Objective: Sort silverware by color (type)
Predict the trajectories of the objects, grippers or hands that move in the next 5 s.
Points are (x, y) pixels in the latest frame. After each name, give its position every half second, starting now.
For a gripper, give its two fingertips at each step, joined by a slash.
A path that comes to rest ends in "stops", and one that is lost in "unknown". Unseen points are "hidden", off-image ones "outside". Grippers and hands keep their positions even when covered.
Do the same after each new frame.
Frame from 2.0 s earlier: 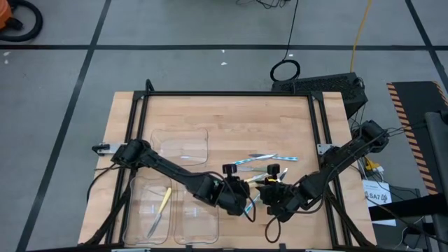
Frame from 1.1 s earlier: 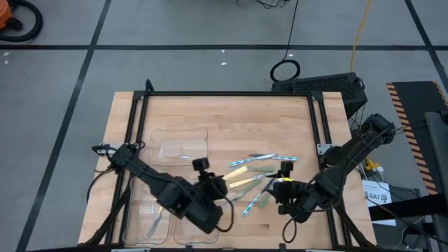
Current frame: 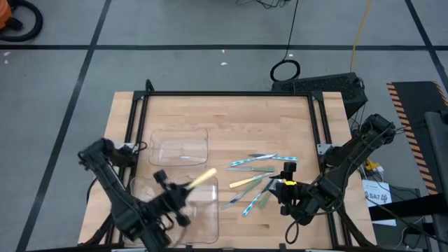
yellow-handled knife: (192, 185) (167, 192) (160, 201) (154, 205) (151, 205) (152, 207) (150, 208) stops
robot's left gripper: (192, 182)/(194, 185) (170, 190)/(172, 192) (165, 199)/(166, 201) (155, 202)/(157, 204) (151, 200)/(153, 202) (154, 201)/(156, 203) (156, 204)/(160, 207) (157, 203)/(162, 206) (193, 194)/(196, 200) (220, 187)/(221, 193) (232, 196)/(232, 202)
robot's right gripper: (268, 188)/(269, 177) (268, 188)/(269, 177) (268, 188)/(269, 177) (268, 188)/(269, 177) (268, 188)/(269, 177) (268, 188)/(269, 177) (267, 189)/(269, 177) (267, 189)/(269, 177) (267, 186)/(268, 176) (253, 184)/(254, 174) (245, 182)/(245, 175)

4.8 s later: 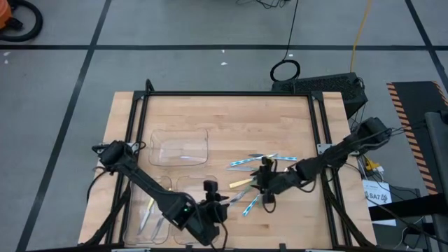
yellow-handled knife: (251, 180) (251, 181) (251, 181) (255, 180) (262, 176) (265, 181) (264, 190) (264, 197) (264, 202) stops
robot's left gripper: (230, 197)/(230, 203) (232, 196)/(232, 203) (232, 196)/(232, 202) (234, 195)/(234, 202) (235, 195)/(236, 202) (242, 194)/(244, 201) (249, 188)/(252, 200) (261, 188)/(266, 204) (267, 189)/(271, 206) (273, 192)/(274, 205) (274, 195)/(274, 202)
robot's right gripper: (249, 184)/(249, 175) (243, 184)/(243, 178) (243, 182)/(243, 180) (247, 180)/(247, 178) (258, 175)/(258, 173) (261, 180)/(261, 177) (259, 190)/(259, 187) (260, 198)/(260, 195) (262, 209)/(261, 205) (263, 212)/(262, 209) (262, 213)/(261, 209)

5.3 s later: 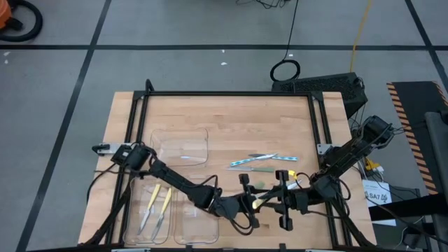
yellow-handled knife: (262, 201) (262, 198) (260, 193) (260, 193) (250, 194) (248, 194) (249, 195) (250, 195) (253, 197) (251, 196) (249, 195)
robot's left gripper: (270, 190)/(272, 197) (269, 183)/(273, 193) (268, 184)/(269, 185) (266, 185)/(266, 185) (248, 190)/(248, 190) (246, 197)/(247, 198) (246, 196)/(246, 197) (245, 194)/(246, 198) (242, 194)/(244, 201) (244, 195)/(244, 195) (241, 195)/(241, 195)
robot's right gripper: (260, 205)/(260, 201) (259, 200)/(259, 196) (258, 192)/(258, 188) (261, 189)/(263, 184) (265, 194)/(266, 185) (255, 203)/(254, 192) (251, 196)/(251, 194) (253, 195)/(253, 193) (256, 197)/(256, 195) (256, 198)/(256, 195) (255, 196)/(256, 186)

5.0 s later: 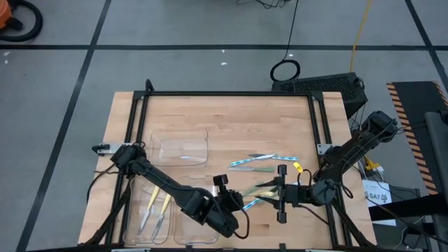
yellow-handled knife: (249, 195) (233, 192) (210, 206) (202, 201) (170, 193) (154, 196) (152, 201) (152, 205) stops
robot's left gripper: (241, 195)/(241, 195) (225, 195)/(225, 195) (201, 214)/(201, 215) (196, 207)/(196, 207) (162, 191)/(162, 191) (145, 210)/(145, 210) (147, 216)/(147, 216) (146, 219)/(146, 219) (144, 217)/(145, 218) (153, 213)/(154, 214) (184, 186)/(185, 187)
robot's right gripper: (255, 196)/(256, 186) (260, 192)/(260, 181) (266, 189)/(266, 177) (268, 187)/(268, 175) (268, 187)/(268, 176) (268, 186)/(268, 176) (268, 186)/(268, 176) (268, 187)/(268, 176) (268, 187)/(268, 176) (268, 186)/(268, 175) (273, 189)/(273, 179)

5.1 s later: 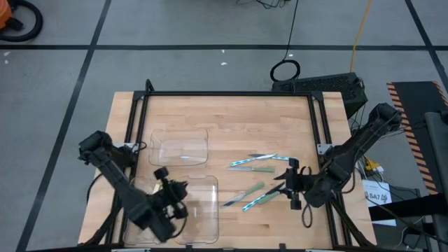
green-handled knife: (279, 193) (279, 193) (279, 193) (278, 193) (277, 193) (277, 193) (277, 195) (274, 196) (271, 200) stops
robot's left gripper: (187, 181)/(188, 183) (208, 172)/(209, 173) (213, 174)/(213, 176) (216, 176)/(217, 177) (223, 180)/(223, 182) (224, 183)/(225, 185) (225, 185)/(226, 187) (227, 185)/(227, 187) (229, 186)/(229, 188) stops
robot's right gripper: (274, 190)/(274, 180) (279, 198)/(278, 190) (274, 197)/(274, 190) (275, 194)/(275, 189) (274, 193)/(274, 192) (273, 195)/(273, 195) (276, 197)/(276, 193) (276, 197)/(276, 194) (270, 200)/(270, 199) (272, 203)/(272, 202) (265, 203)/(265, 200)

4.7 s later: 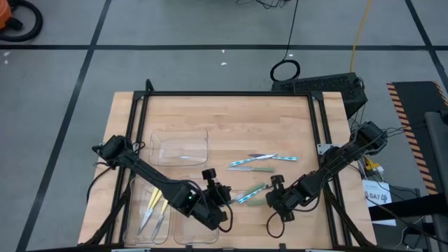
green-handled knife: (270, 201) (270, 201) (271, 201) (272, 201) hidden hidden hidden hidden (266, 180) (252, 156) (247, 147)
robot's right gripper: (270, 202)/(270, 202) (260, 209)/(259, 202) (257, 206)/(255, 200) (259, 208)/(257, 200) (260, 208)/(258, 202) (260, 209)/(259, 207) (263, 212)/(262, 209) (258, 201)/(257, 199) (253, 193)/(253, 191) (260, 189)/(260, 188) (260, 156)/(260, 154)

